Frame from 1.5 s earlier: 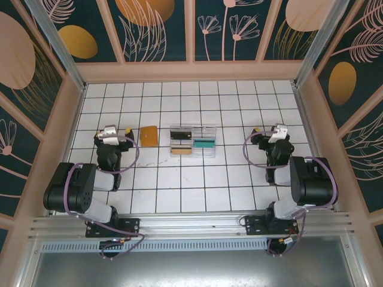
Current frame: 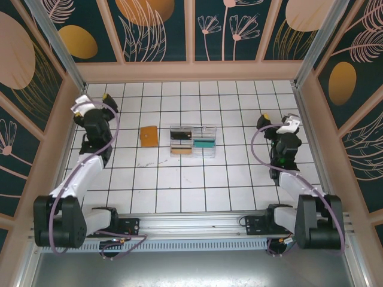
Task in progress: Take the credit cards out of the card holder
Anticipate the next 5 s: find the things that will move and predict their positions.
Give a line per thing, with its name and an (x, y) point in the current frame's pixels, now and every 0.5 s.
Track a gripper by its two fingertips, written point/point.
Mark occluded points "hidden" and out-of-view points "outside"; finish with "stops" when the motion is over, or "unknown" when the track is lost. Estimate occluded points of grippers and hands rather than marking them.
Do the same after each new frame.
orange card holder: (149, 136) (149, 136) (149, 136) (149, 136) (149, 136) (149, 135) (150, 136) (151, 144) (177, 168) (195, 173) (198, 172)
robot's left gripper: (83, 110)/(103, 97) (104, 129)/(119, 117) (132, 131)/(142, 127) (141, 134)/(148, 133) (141, 137)/(148, 136) (142, 134)/(147, 134) (144, 133)/(144, 133) (141, 142)/(141, 142) (171, 170)/(172, 170) (193, 173)/(193, 173) (194, 173)/(194, 173)
robot's right gripper: (266, 114)/(287, 120) (238, 113)/(253, 118) (217, 123)/(233, 125) (211, 130)/(227, 131) (211, 130)/(228, 131) (211, 130)/(228, 131) (210, 130)/(227, 131) (205, 133)/(222, 132) (209, 147)/(219, 146) (204, 170)/(211, 171) (203, 173)/(203, 173)

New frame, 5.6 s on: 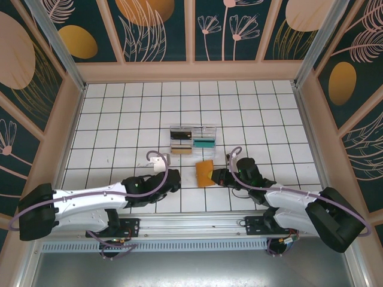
robot's left gripper: (177, 172)/(177, 172) (189, 174)/(195, 174) (194, 175)/(200, 175) (194, 174)/(194, 174) (192, 170)/(192, 170) (195, 169)/(195, 169) (199, 167)/(199, 167) (195, 167)/(195, 167) stops
robot's right gripper: (210, 174)/(210, 174) (210, 175)/(210, 175) (209, 174)/(210, 175) (208, 175)/(211, 175) (204, 168)/(213, 169) (201, 170)/(210, 170) (202, 170)/(209, 170) (205, 168)/(211, 168) (203, 169)/(211, 169) (199, 170)/(205, 170) (205, 165)/(206, 165)

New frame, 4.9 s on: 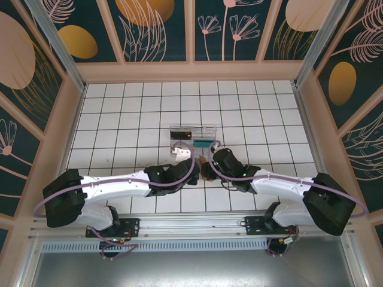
orange card holder: (200, 170) (195, 170) (193, 171) (193, 175) (191, 177) stops
robot's left gripper: (193, 168)/(193, 168) (178, 170)/(178, 170) (168, 172)/(168, 172) (162, 167)/(177, 166) (177, 166)/(185, 165) (179, 175)/(186, 174) (178, 176)/(185, 175) (179, 176)/(185, 176) (181, 177)/(188, 176) (191, 175)/(198, 175) (188, 170)/(195, 169)
robot's right gripper: (203, 167)/(206, 167) (207, 165)/(207, 165) (212, 169)/(212, 169) (211, 173)/(211, 174) (209, 175)/(209, 176) stops

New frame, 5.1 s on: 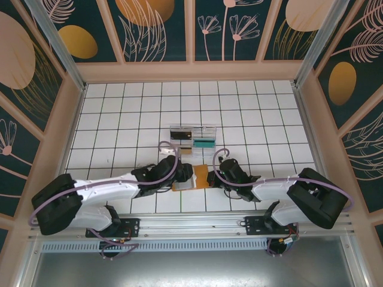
robot's left gripper: (183, 169)/(191, 168) (177, 177)/(184, 176) (177, 178)/(184, 178) (176, 178)/(183, 177) (181, 177)/(190, 176) (179, 176)/(197, 175) (172, 173)/(183, 172) (170, 177)/(176, 177) (173, 179)/(176, 178) stops
robot's right gripper: (208, 176)/(208, 176) (207, 176)/(208, 176) (207, 176)/(207, 176) (207, 176)/(207, 176) (207, 176)/(207, 177) (206, 175)/(208, 176) (206, 165)/(210, 166) (192, 170)/(194, 170) (185, 176)/(188, 176) (188, 175)/(190, 176) (188, 174)/(190, 174)

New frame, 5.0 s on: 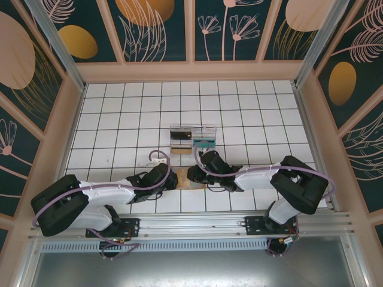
gold credit card: (183, 178) (184, 178) (185, 178) (185, 178) (191, 177) (198, 176) (200, 165) (189, 149) hidden hidden hidden
robot's left gripper: (174, 178)/(176, 178) (176, 178)/(176, 178) (176, 178)/(176, 178) (176, 178)/(176, 178) (176, 178)/(176, 178) (176, 177)/(176, 177) (172, 174)/(175, 174) (156, 173)/(173, 169) (146, 173)/(161, 168) (144, 175)/(160, 170) (144, 176)/(159, 171)
robot's right gripper: (188, 174)/(190, 174) (188, 175)/(191, 175) (192, 175)/(194, 176) (189, 176)/(191, 176) (191, 176)/(191, 176) (203, 175)/(203, 175) (206, 164)/(206, 164) (194, 146)/(194, 146) (183, 148)/(183, 148) (182, 153)/(182, 153) (181, 151)/(181, 151)

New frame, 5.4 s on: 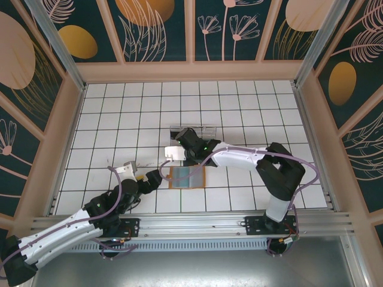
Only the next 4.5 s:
robot's left gripper: (144, 176)/(159, 171) (143, 176)/(158, 171) (143, 177)/(158, 171) (152, 177)/(166, 174) (168, 176)/(176, 174) (172, 178)/(180, 177) (174, 179)/(181, 178) (175, 179)/(182, 178) (177, 178)/(191, 177) (176, 177)/(192, 176)
robot's right gripper: (183, 152)/(183, 151) (182, 149)/(182, 146) (180, 147)/(181, 142) (188, 149)/(191, 145) (197, 167)/(200, 165) (201, 174)/(203, 173) (200, 174)/(202, 173) (200, 174)/(202, 173) (199, 174)/(202, 173) (201, 171)/(205, 169)

